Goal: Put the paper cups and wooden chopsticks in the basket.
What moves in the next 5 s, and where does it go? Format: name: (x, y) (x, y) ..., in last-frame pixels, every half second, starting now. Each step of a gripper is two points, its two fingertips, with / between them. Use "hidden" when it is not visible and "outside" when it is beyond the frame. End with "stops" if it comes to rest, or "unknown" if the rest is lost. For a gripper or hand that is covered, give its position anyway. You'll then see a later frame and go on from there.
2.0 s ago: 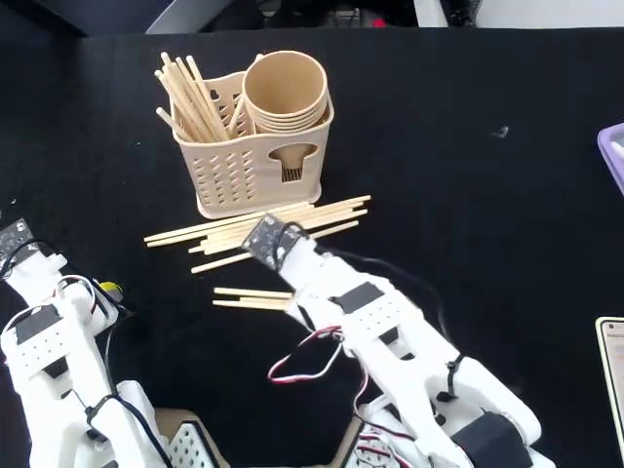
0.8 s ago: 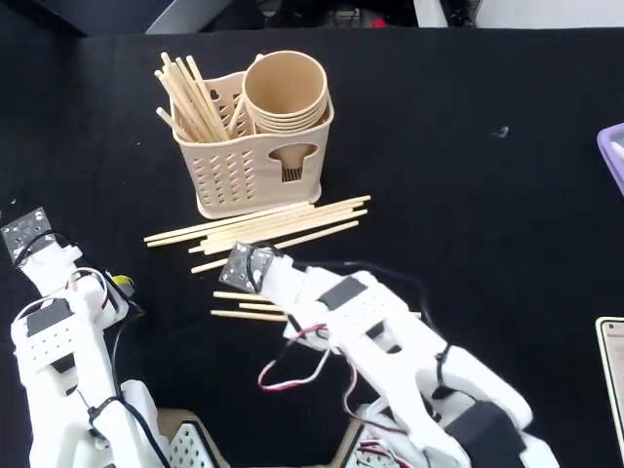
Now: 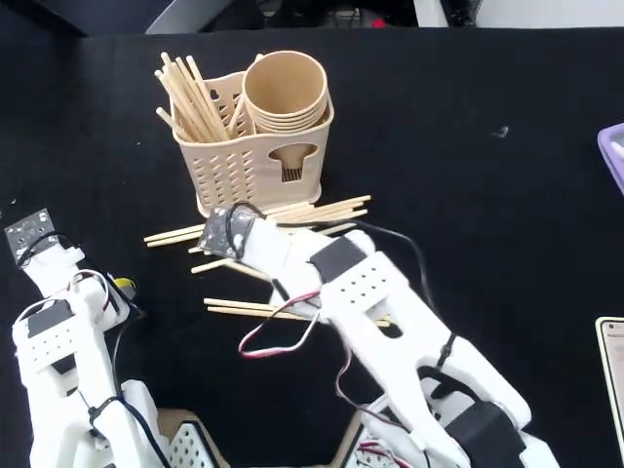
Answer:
wooden chopstick: (297, 317) (297, 317) (297, 317) (297, 317) (292, 339) (290, 346) (288, 317) (255, 226) (241, 154) (226, 82) (220, 78)
wooden chopstick: (292, 310) (292, 310) (292, 310) (292, 310) (283, 331) (282, 339) (283, 311) (253, 220) (238, 150) (222, 79) (216, 78)
right gripper: (306, 309)/(314, 292) (301, 317)/(310, 296) (297, 322)/(307, 298) (297, 322)/(307, 298) (293, 343)/(299, 327) (292, 349)/(295, 338) (287, 320)/(291, 310) (271, 245)/(279, 238) (243, 155)/(255, 148) (216, 64)/(232, 58) (211, 31)/(242, 24)

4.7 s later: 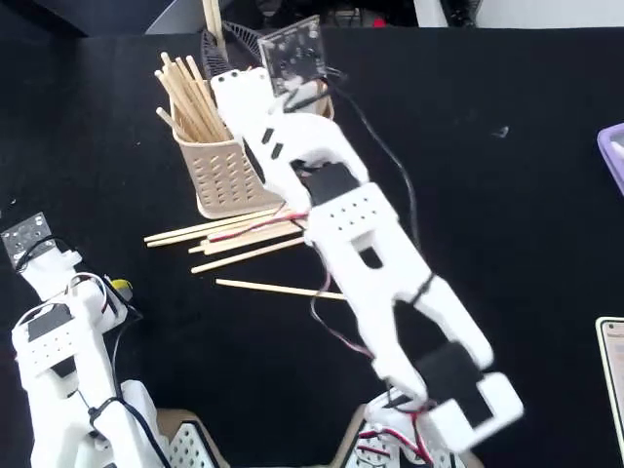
wooden chopstick: (220, 54) (220, 94) (209, 116) stops
wooden chopstick: (215, 51) (217, 95) (204, 118) stops
wooden chopstick: (226, 221) (226, 221) (226, 221) (226, 221) (226, 221) (226, 221) (229, 239) (232, 261) stops
wooden chopstick: (231, 225) (231, 225) (231, 225) (231, 225) (231, 225) (231, 225) (234, 242) (237, 262) stops
wooden chopstick: (277, 227) (277, 227) (277, 227) (277, 227) (277, 227) (277, 227) (282, 232) (288, 239) stops
wooden chopstick: (272, 230) (272, 230) (272, 230) (272, 230) (272, 230) (272, 230) (275, 240) (279, 252) stops
wooden chopstick: (286, 232) (286, 232) (286, 232) (286, 232) (286, 232) (286, 232) (288, 239) (291, 249) stops
wooden chopstick: (275, 247) (275, 247) (275, 247) (275, 247) (275, 247) (275, 247) (278, 253) (281, 260) stops
left gripper: (124, 292)/(133, 289) (124, 292)/(133, 289) (139, 285)/(148, 282) (144, 235)/(154, 233) (148, 219)/(157, 219) (153, 213)/(161, 216) (161, 249)/(170, 254) (172, 295)/(180, 300) (196, 293)/(211, 300) (197, 296)/(217, 310) (191, 293)/(215, 312)
right gripper: (205, 28)/(222, 21) (215, 33)/(255, 26) (333, 147)/(371, 146) (356, 234)/(385, 230) (353, 246)/(376, 242) (351, 243)/(369, 240) (351, 243)/(366, 240) stops

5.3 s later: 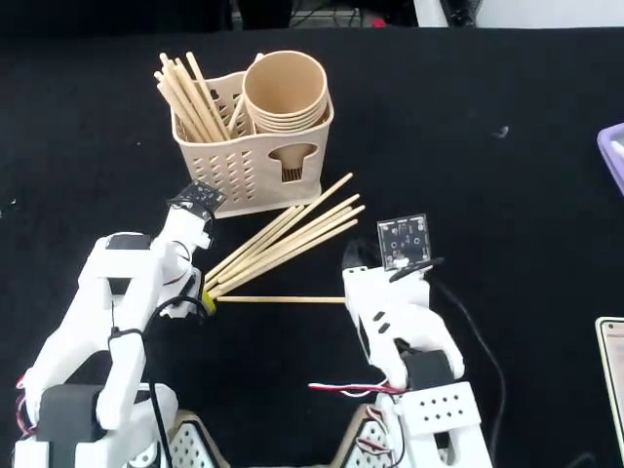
wooden chopstick: (306, 299) (306, 299) (306, 300) (310, 307) stops
wooden chopstick: (232, 261) (232, 261) (232, 261) (254, 278) (271, 273) (265, 218) (233, 129) (201, 78) (183, 72) (206, 118) (204, 120)
wooden chopstick: (237, 262) (237, 262) (237, 262) (259, 279) (274, 273) (268, 220) (238, 130) (205, 79) (187, 73) (209, 117) (209, 118)
wooden chopstick: (288, 226) (288, 226) (288, 227) (310, 251) (311, 254) (303, 249) stops
wooden chopstick: (288, 239) (288, 239) (288, 239) (294, 260) (297, 274) stops
wooden chopstick: (279, 252) (279, 252) (279, 252) (294, 271) (300, 285) stops
wooden chopstick: (291, 249) (291, 249) (291, 249) (308, 268) (320, 281) stops
wooden chopstick: (281, 260) (281, 260) (281, 260) (309, 281) (331, 299) (327, 293) (324, 287) stops
left gripper: (187, 291)/(214, 312) (191, 289)/(214, 308) (197, 289)/(214, 304) (213, 306)/(225, 319) (225, 301)/(233, 310) (221, 255)/(229, 261) (212, 167)/(224, 169) (200, 102)/(218, 101) (187, 93)/(211, 88) (180, 84)/(207, 77) (212, 155)/(238, 155)
right gripper: (351, 243)/(363, 240) (350, 243)/(361, 240) (349, 243)/(361, 240) (350, 243)/(361, 240) (350, 243)/(362, 241) (365, 238)/(377, 236) (377, 232)/(389, 231) stops

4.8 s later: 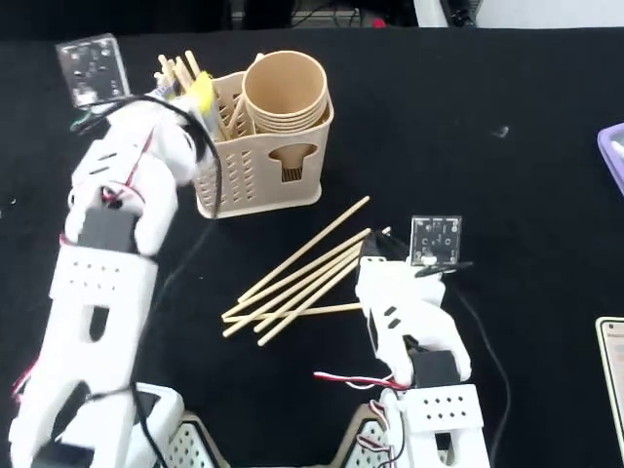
wooden chopstick: (296, 274) (296, 274) (297, 273) (298, 271) (290, 260) (270, 259) stops
wooden chopstick: (297, 287) (297, 287) (298, 283) (299, 278) (295, 267) (280, 264) (279, 263) (280, 263) (283, 269) stops
wooden chopstick: (321, 280) (321, 280) (321, 278) (319, 273) (309, 269) (300, 270) stops
wooden chopstick: (324, 287) (324, 287) (322, 284) (316, 280) (302, 279) (296, 282) stops
left gripper: (178, 78)/(206, 71) (261, 270)/(286, 281) (269, 281)/(292, 300) (277, 286)/(296, 310) (273, 275)/(290, 294) (249, 271)/(265, 290) (240, 272)/(253, 293) (237, 271)/(252, 294) (241, 263)/(257, 285) (248, 258)/(264, 277) (254, 261)/(266, 275)
right gripper: (370, 233)/(381, 232) (392, 229)/(403, 229) (390, 229)/(401, 229) (389, 229)/(400, 229) (389, 229)/(400, 229) (389, 229)/(400, 229) (389, 229)/(400, 229) (389, 229)/(400, 229) (389, 229)/(400, 229) (389, 229)/(400, 229) (381, 230)/(391, 230)

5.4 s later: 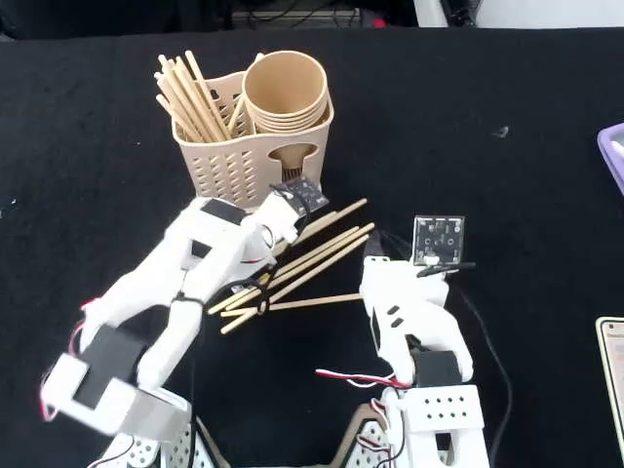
wooden chopstick: (293, 241) (253, 165) (196, 86) (202, 77) (208, 74) (212, 94) (215, 110) stops
wooden chopstick: (270, 256) (237, 178) (192, 96) (200, 84) (206, 78) (208, 98) (210, 114) stops
left gripper: (258, 264)/(267, 275) (224, 195)/(235, 201) (187, 116)/(201, 114) (195, 96)/(212, 94) (207, 93)/(227, 91) (239, 157)/(263, 157) (265, 212)/(290, 216) (263, 236)/(285, 245) (261, 261)/(280, 275) (258, 275)/(276, 292) (254, 275)/(271, 292)
right gripper: (372, 231)/(383, 231) (379, 228)/(390, 228) (388, 225)/(399, 225) stops

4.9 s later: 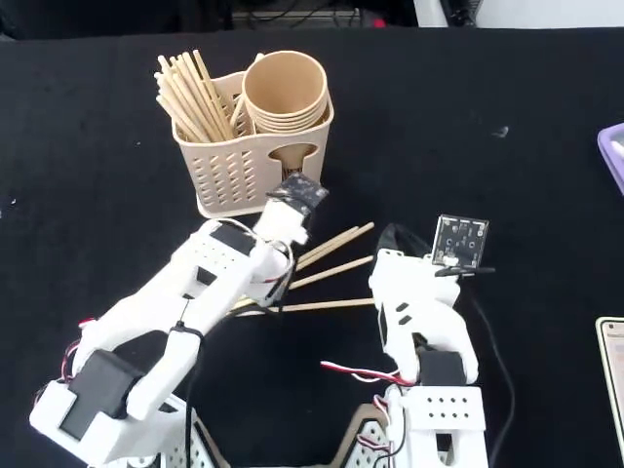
wooden chopstick: (284, 268) (283, 265) (283, 266) (284, 262) (273, 229) (241, 164) (208, 99) (204, 66) (243, 80) stops
wooden chopstick: (299, 266) (296, 263) (297, 266) (291, 266) (269, 239) (240, 170) (211, 102) (209, 66) (248, 80) stops
left gripper: (256, 275)/(274, 292) (244, 276)/(259, 293) (255, 274)/(272, 295) (260, 270)/(274, 286) (256, 236)/(265, 245) (227, 161)/(238, 165) (198, 85)/(210, 86) (186, 53)/(205, 51) (199, 85)/(231, 83) (90, 192)/(113, 195) (105, 275)/(124, 276)

